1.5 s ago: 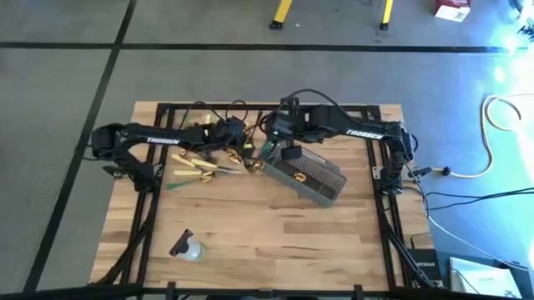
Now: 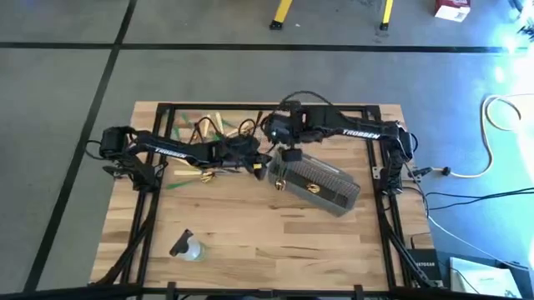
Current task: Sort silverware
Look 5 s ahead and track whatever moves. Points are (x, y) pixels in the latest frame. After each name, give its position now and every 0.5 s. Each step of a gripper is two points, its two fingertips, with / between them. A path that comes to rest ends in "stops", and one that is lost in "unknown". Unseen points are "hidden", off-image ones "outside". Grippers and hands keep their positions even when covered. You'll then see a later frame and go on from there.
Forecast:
left gripper: (271, 163)/(267, 170) (271, 163)/(267, 170) (271, 163)/(267, 169) (269, 163)/(265, 169) (259, 164)/(254, 168) (251, 163)/(244, 166) (248, 158)/(236, 162) (239, 154)/(224, 156) (236, 153)/(224, 155) (233, 153)/(226, 155) (232, 153)/(228, 155)
right gripper: (276, 158)/(282, 161) (274, 164)/(280, 166) (273, 169)/(278, 172) (272, 174)/(277, 176) (277, 176)/(282, 178) (286, 175)/(292, 179) (301, 172)/(307, 178) stops

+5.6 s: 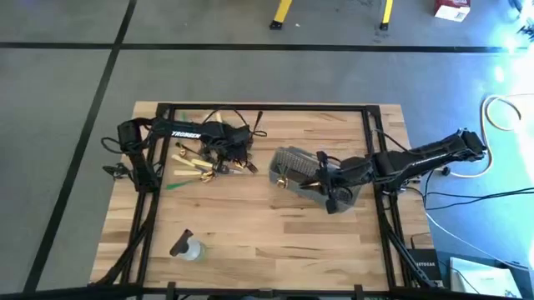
green-handled gold spoon: (229, 152) (236, 155) (241, 160) (246, 164) (251, 169) (253, 172) (255, 174) (266, 174) (282, 170) stops
left gripper: (236, 159)/(233, 161) (244, 162)/(240, 164) (248, 164)/(245, 165) (251, 165)/(248, 167) (254, 166)/(251, 169) (254, 162)/(251, 167) (253, 155)/(249, 165) (252, 148)/(249, 161) (252, 143)/(249, 156) stops
right gripper: (299, 182)/(300, 187) (293, 180)/(295, 185) (282, 175)/(284, 182) (270, 169)/(271, 178) (258, 164)/(259, 173) (255, 163)/(256, 171) (255, 164)/(256, 169) (265, 161)/(265, 164) (282, 157)/(281, 160) (282, 161)/(281, 164) (278, 164)/(278, 168)

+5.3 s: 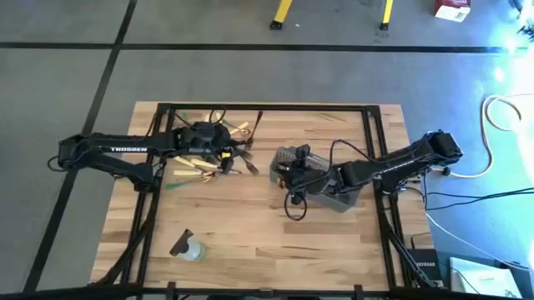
green-handled gold spoon: (191, 181) (191, 181) (191, 181) (191, 181) (191, 181) (192, 183) (206, 184) (228, 168) (243, 158) (254, 157) (256, 156)
left gripper: (252, 142)/(250, 156) (250, 141)/(248, 154) (235, 150)/(233, 167) (217, 163)/(212, 178) (205, 172)/(202, 182) (205, 174)/(203, 180) (218, 173)/(217, 176) (238, 158)/(239, 161) (250, 149)/(252, 151) (259, 149)/(260, 152) (259, 152)/(261, 154)
right gripper: (276, 166)/(275, 170) (285, 167)/(284, 173) (294, 167)/(291, 176) (295, 168)/(292, 178) (295, 168)/(292, 178) (295, 168)/(292, 178) (293, 174)/(293, 184) (281, 167)/(281, 177) (271, 154)/(269, 163) (265, 144)/(264, 152) (262, 144)/(261, 150)

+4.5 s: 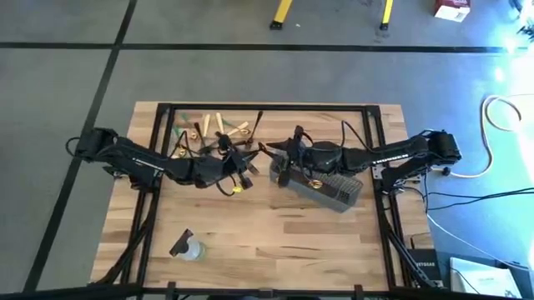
green-handled gold spoon: (254, 157) (256, 156) (258, 156) (264, 156) (285, 154) (288, 164) (287, 169) stops
left gripper: (259, 149)/(260, 152) (259, 152)/(261, 154) (257, 151)/(261, 156) (251, 145)/(259, 156) (250, 142)/(258, 155) (251, 142)/(258, 155) (252, 141)/(257, 154) (252, 140)/(257, 153) (251, 138)/(256, 150) (249, 133)/(254, 148) (256, 144)/(259, 160)
right gripper: (265, 144)/(264, 152) (262, 144)/(261, 150) (261, 145)/(260, 149) (268, 144)/(266, 148) (287, 142)/(285, 145) (287, 154)/(286, 158) (281, 162)/(281, 167) (282, 163)/(280, 170) (288, 162)/(284, 172) (304, 160)/(298, 172) (300, 170)/(296, 181)

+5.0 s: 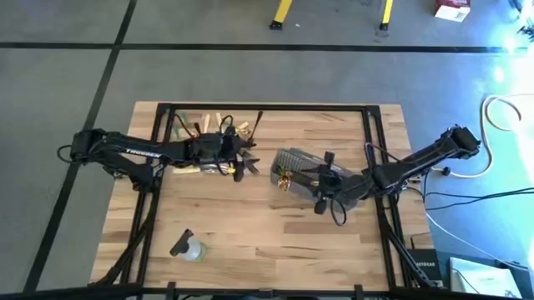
left gripper: (256, 144)/(259, 160) (274, 172)/(273, 182) (279, 173)/(278, 177) (284, 175)/(283, 178) (285, 174)/(284, 178) (285, 173)/(285, 176) (285, 170)/(284, 175) (281, 163)/(278, 169) (274, 155)/(271, 159) (278, 162)/(276, 166) (283, 168)/(280, 173)

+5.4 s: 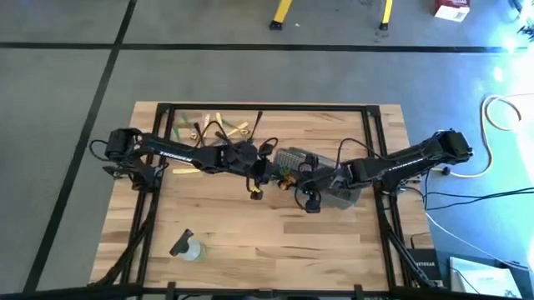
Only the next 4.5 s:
left gripper: (286, 173)/(284, 179) (288, 172)/(285, 177) (287, 170)/(285, 176) (288, 169)/(286, 174) (289, 166)/(286, 171) (289, 167)/(287, 172) (287, 167)/(285, 172) (285, 165)/(282, 170) (282, 162)/(280, 167) (276, 156)/(274, 160)

